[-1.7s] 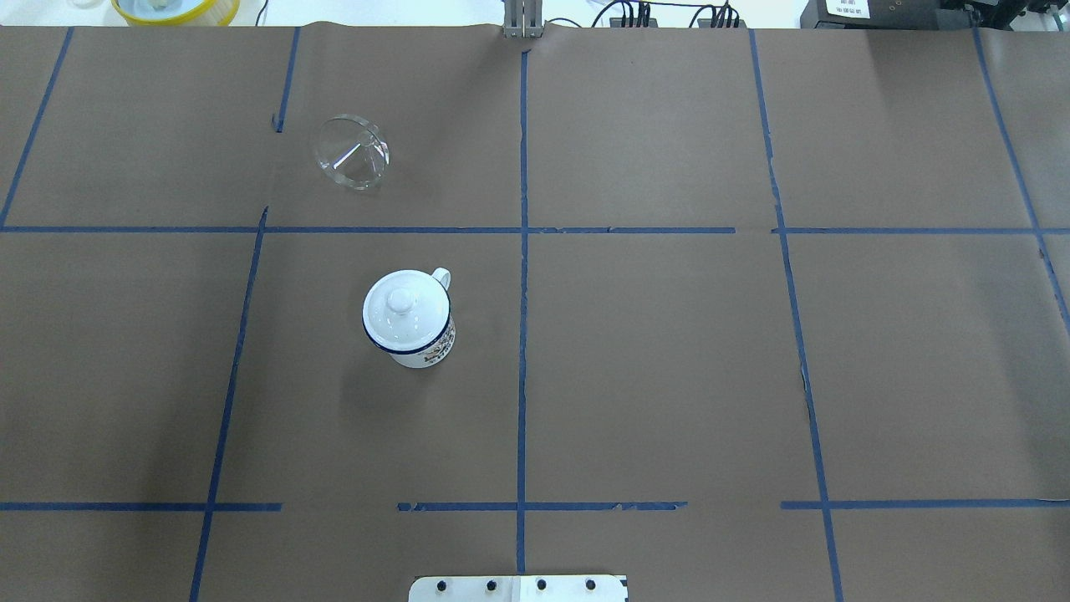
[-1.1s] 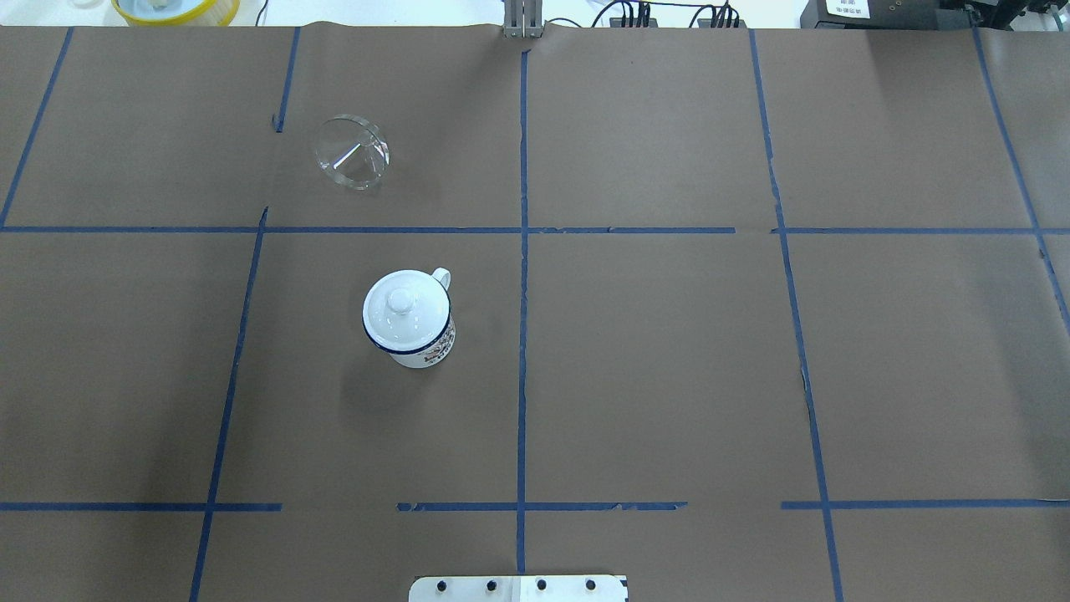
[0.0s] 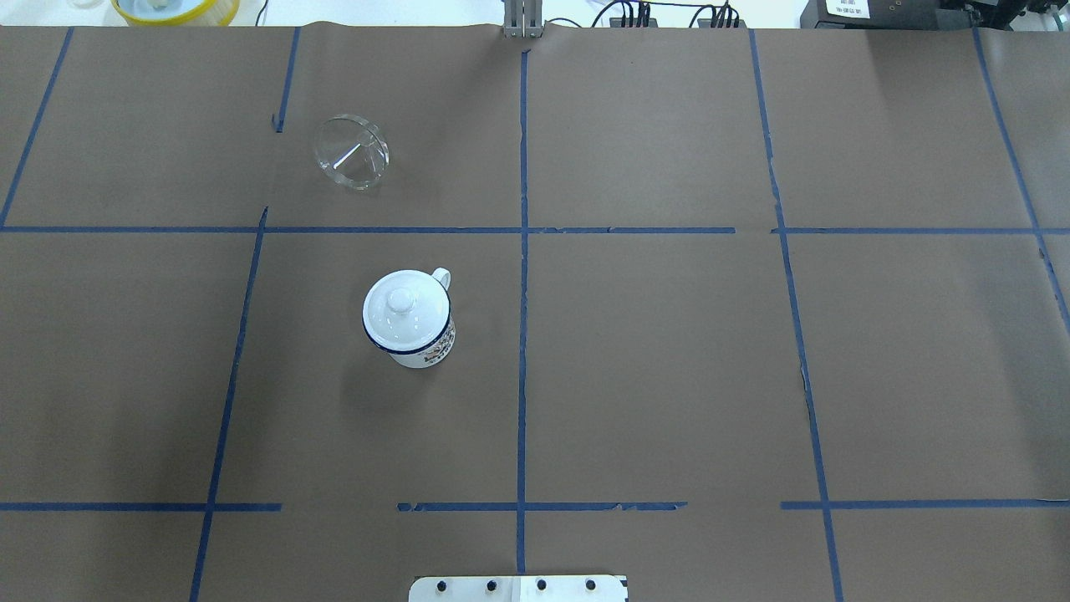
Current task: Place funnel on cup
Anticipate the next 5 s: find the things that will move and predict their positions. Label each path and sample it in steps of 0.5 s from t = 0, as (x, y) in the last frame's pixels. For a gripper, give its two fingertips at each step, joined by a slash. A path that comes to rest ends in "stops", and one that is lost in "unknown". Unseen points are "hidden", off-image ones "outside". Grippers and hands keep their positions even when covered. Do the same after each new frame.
robot's left gripper: outside outside outside/(55, 101) (168, 171)/(249, 172) (270, 241)/(348, 244) (338, 287)/(410, 286) (357, 294)/(420, 293) (370, 301)/(421, 300) (380, 309)/(426, 309) (384, 310)/(420, 310) (391, 309)/(417, 309)

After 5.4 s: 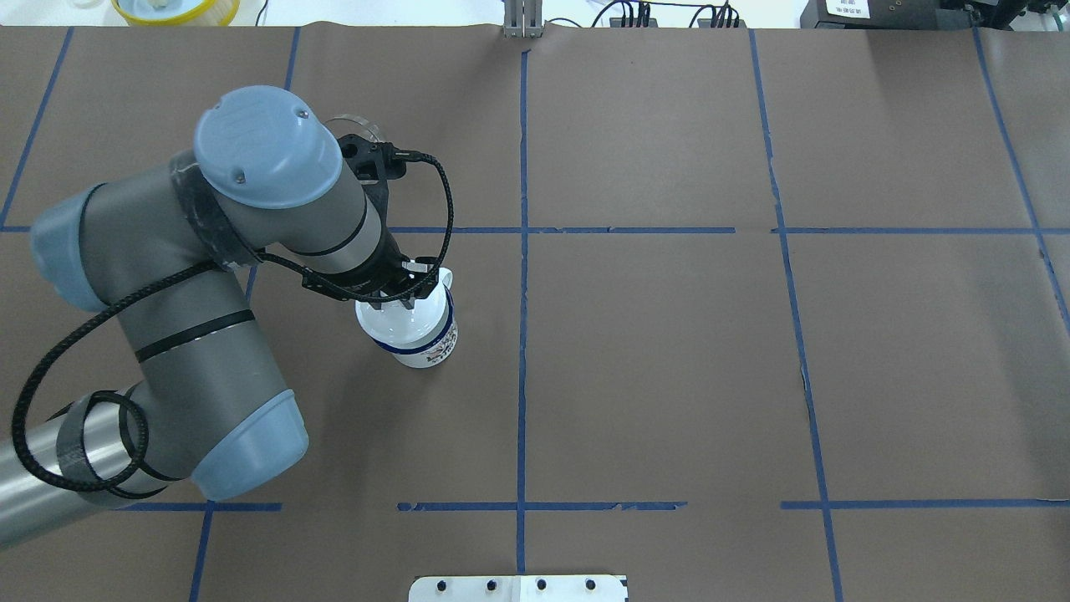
white round lid: (401, 303) (327, 281) (292, 292) (285, 303) (286, 307) stops
robot's left gripper: (381, 301)/(408, 301) (304, 278)/(333, 277) (263, 300)/(290, 298) (264, 307)/(288, 306) (249, 308)/(300, 306) (256, 279)/(322, 271) (278, 200)/(335, 167) (319, 143)/(358, 96) (337, 162)/(374, 117) (354, 163)/(389, 121) (364, 149)/(377, 134)

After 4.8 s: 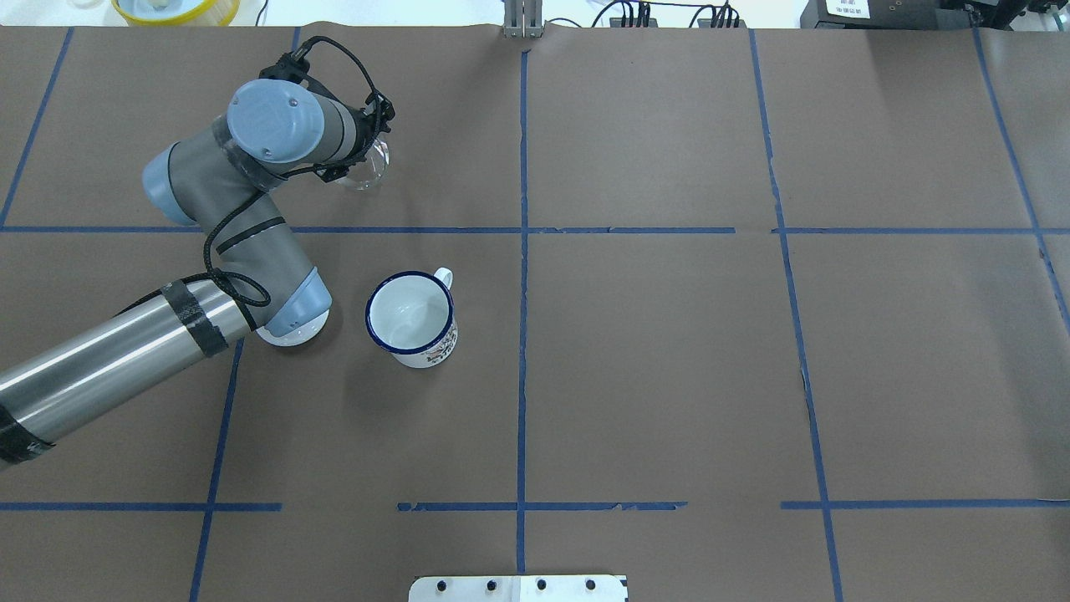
clear glass funnel: (353, 152) (335, 146) (292, 123) (283, 140) (321, 204) (348, 256) (384, 291) (401, 304) stops
robot's left gripper: (358, 158)/(386, 125) (359, 122)/(363, 117) (319, 93)/(323, 87) (309, 101)/(315, 95) (367, 182)/(375, 178) (399, 253)/(408, 251) (415, 284)/(423, 284) (430, 319)/(438, 320) (427, 322)/(436, 322) (417, 320)/(450, 322) (397, 307)/(474, 309)

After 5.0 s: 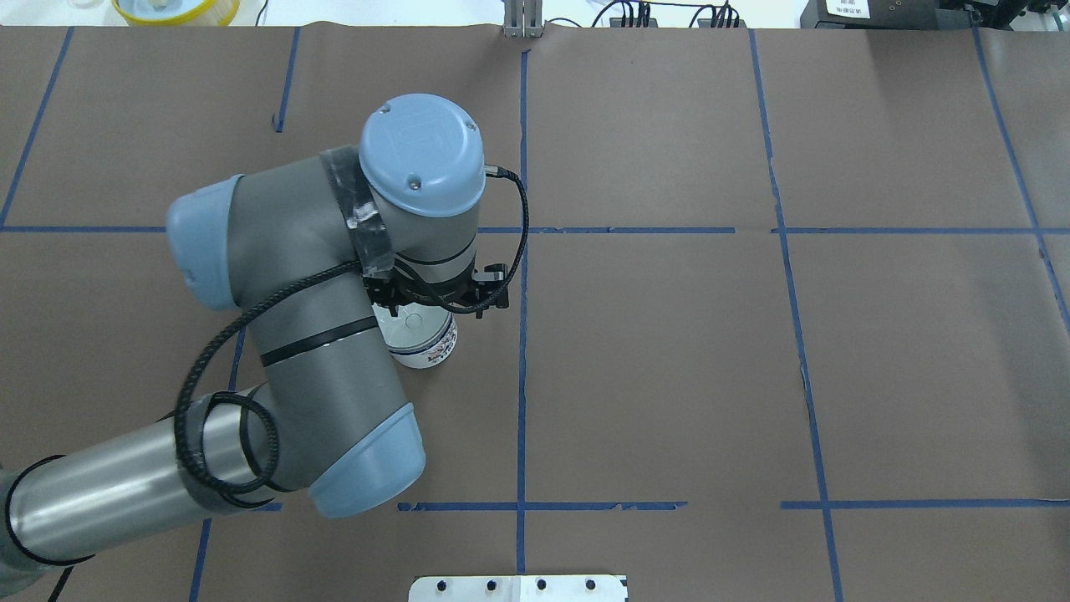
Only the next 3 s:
robot's left gripper: (398, 308)/(474, 311) (325, 212)/(408, 207) (47, 115)/(136, 125) outside outside outside outside

